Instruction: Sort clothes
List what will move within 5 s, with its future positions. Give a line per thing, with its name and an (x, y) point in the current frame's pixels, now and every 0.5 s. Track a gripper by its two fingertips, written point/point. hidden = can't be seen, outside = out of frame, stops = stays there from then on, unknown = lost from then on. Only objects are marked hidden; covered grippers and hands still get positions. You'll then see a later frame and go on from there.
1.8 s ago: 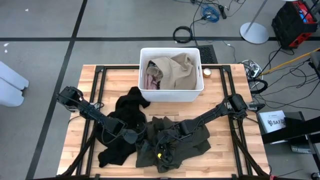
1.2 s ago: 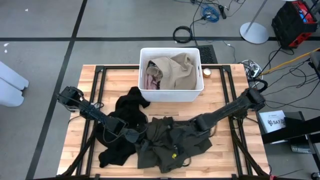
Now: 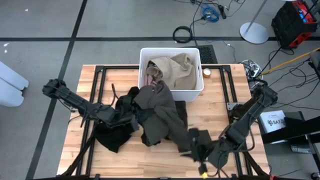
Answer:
dark gray trousers: (165, 116) (164, 113) (166, 114) (164, 112) (163, 111) (162, 110) (160, 109) (162, 109) (159, 108) (163, 110) (160, 97)
black underwear with white tag: (154, 134) (156, 131) (155, 126) (153, 124) (153, 126) (155, 129) (156, 133) (156, 134) (159, 135) (174, 147) (178, 144)
robot's left gripper: (155, 109)/(155, 110) (153, 105)/(154, 106) (154, 106)/(154, 107) (153, 106)/(154, 107) (152, 104)/(152, 104) (151, 101)/(151, 102) (151, 100)/(151, 101) (151, 101)/(151, 102) (151, 101)/(151, 102) (151, 101)/(151, 101) (149, 99)/(149, 99)
robot's right gripper: (181, 154)/(180, 152) (158, 143)/(158, 138) (151, 131)/(153, 120) (144, 124)/(145, 122) (157, 148)/(157, 148) (185, 157)/(185, 157) (163, 151)/(163, 147) (153, 132)/(156, 124) (149, 136)/(149, 136) (188, 155)/(188, 155) (204, 153)/(204, 153)

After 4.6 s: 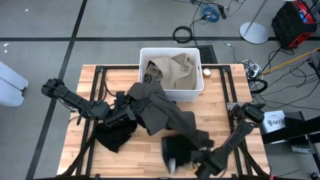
dark gray trousers: (165, 111) (159, 92) (153, 73) (157, 51) (168, 47) (175, 62) (175, 74) (174, 78) stops
black underwear with white tag: (178, 152) (177, 142) (176, 131) (176, 127) (176, 125) stops
robot's left gripper: (150, 98)/(150, 99) (144, 93)/(144, 94) (137, 66)/(136, 68) (122, 10)/(121, 11) outside (174, 43)/(175, 43) (167, 76)/(168, 77) (159, 87)/(160, 88) (156, 94)/(158, 95) (158, 82)/(161, 85) (159, 81)/(162, 85)
robot's right gripper: (200, 155)/(200, 155) (201, 148)/(201, 148) (183, 122)/(183, 122) (178, 121)/(178, 121) (170, 128)/(170, 128) stops

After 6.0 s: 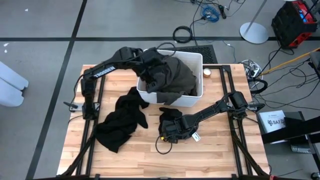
dark gray trousers: (173, 79) (171, 78) (171, 78) (171, 77) stops
robot's left gripper: (154, 81)/(156, 87) (161, 89)/(160, 97) (157, 96)/(161, 101) (155, 94)/(161, 98) (163, 90)/(168, 95) (170, 91)/(170, 92) (175, 63)/(176, 63) (165, 63)/(165, 63) (167, 75)/(167, 76) (162, 70)/(164, 71) (157, 57)/(160, 60)

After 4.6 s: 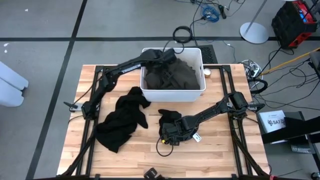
black underwear with white tag: (174, 125) (174, 125) (175, 127) (172, 136) (170, 141) stops
robot's left gripper: (161, 67)/(164, 69) (156, 56)/(159, 58) (150, 78)/(152, 82) (147, 116)/(148, 120) (157, 145)/(156, 149) (157, 155)/(157, 160) (159, 155)/(158, 159) (160, 151)/(159, 155) (159, 150)/(158, 159) (156, 150)/(155, 159) (157, 157)/(157, 157)
robot's right gripper: (170, 130)/(170, 130) (170, 130)/(170, 130) (170, 132)/(171, 131) (167, 138)/(167, 133) (177, 138)/(178, 130) (186, 146)/(188, 138) stops

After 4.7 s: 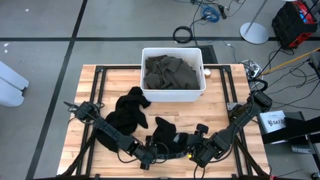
black underwear with white tag: (170, 141) (169, 144) (167, 145) (167, 145) (164, 148) (161, 152) (157, 154) stops
robot's left gripper: (156, 151)/(155, 159) (157, 157)/(157, 158) (157, 158)/(157, 158) (157, 158)/(157, 158) (155, 165)/(155, 166) (158, 151)/(158, 152) (160, 152)/(160, 153) (162, 152)/(162, 153) (163, 151)/(163, 152) (164, 151)/(164, 151) (165, 149)/(165, 150)
robot's right gripper: (187, 145)/(189, 137) (190, 142)/(193, 135) (182, 143)/(185, 137) (182, 141)/(183, 140) (182, 134)/(182, 134) (176, 137)/(176, 137) (170, 149)/(170, 149) (166, 150)/(166, 150) (166, 156)/(165, 152) (163, 155)/(163, 147) (163, 153)/(163, 146)

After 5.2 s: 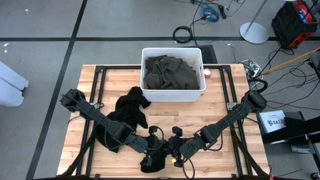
black underwear with white tag: (157, 152) (157, 153) (157, 154) (157, 154) (157, 154) (157, 154) (157, 155) (157, 157) (156, 159) (156, 160) (160, 151)
robot's left gripper: (165, 149)/(165, 150) (166, 143)/(165, 152) (161, 142)/(159, 151) (156, 142)/(155, 151) (158, 143)/(157, 152) (158, 143)/(157, 152) (158, 143)/(157, 152) (163, 150)/(160, 160) (164, 150)/(162, 159) (162, 158)/(161, 159) (164, 154)/(164, 154)
robot's right gripper: (163, 152)/(163, 147) (165, 151)/(165, 151) (166, 151)/(166, 151) (166, 151)/(166, 151) (166, 151)/(166, 151) (166, 151)/(166, 151) (165, 152)/(165, 151) (161, 152)/(161, 152) (159, 153)/(159, 152) (160, 155)/(159, 150) (181, 152)/(180, 143)

